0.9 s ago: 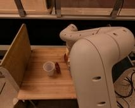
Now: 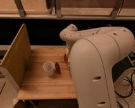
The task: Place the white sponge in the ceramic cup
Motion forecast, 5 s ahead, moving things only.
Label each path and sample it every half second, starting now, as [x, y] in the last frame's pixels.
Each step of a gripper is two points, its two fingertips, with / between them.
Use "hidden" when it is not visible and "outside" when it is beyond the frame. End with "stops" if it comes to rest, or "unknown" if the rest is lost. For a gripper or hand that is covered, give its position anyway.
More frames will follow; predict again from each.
robot's right gripper: [68, 56]/[80, 50] [68, 56]/[80, 50] [68, 56]/[80, 51] [66, 61]/[79, 56] [68, 65]/[81, 59] [65, 71]/[78, 65] [65, 75]/[77, 70] [66, 74]/[77, 70] [65, 75]/[76, 70] [68, 74]/[74, 71] [70, 71]/[70, 71]

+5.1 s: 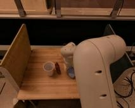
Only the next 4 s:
light blue sponge: [71, 71] [64, 61] [54, 55] [50, 62] [48, 65] stops
robot's right gripper: [69, 70]/[70, 69] [62, 60]/[63, 59] [52, 52]/[52, 52] [48, 59]/[49, 59] [46, 63]/[46, 62] [46, 63]/[47, 63] [44, 65]/[48, 61] [42, 68]/[50, 58] [42, 68]/[51, 58]

